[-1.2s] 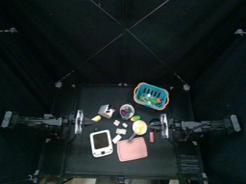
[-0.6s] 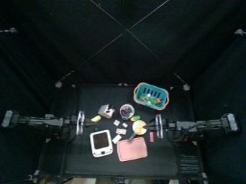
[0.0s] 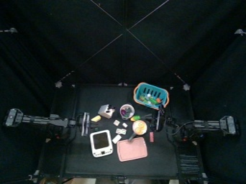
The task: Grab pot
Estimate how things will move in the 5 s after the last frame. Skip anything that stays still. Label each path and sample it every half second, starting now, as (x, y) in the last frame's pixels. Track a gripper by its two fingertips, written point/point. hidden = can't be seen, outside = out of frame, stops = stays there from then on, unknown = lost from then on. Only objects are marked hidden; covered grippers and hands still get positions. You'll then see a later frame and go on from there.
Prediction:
right gripper: (141, 119)/(141, 117) (136, 115)/(137, 116) (134, 116)/(136, 116) (133, 116)/(135, 117) (133, 114)/(135, 116) (130, 113)/(132, 115) (128, 114)/(130, 116) (127, 115)/(129, 117) (127, 116)/(129, 118) stops

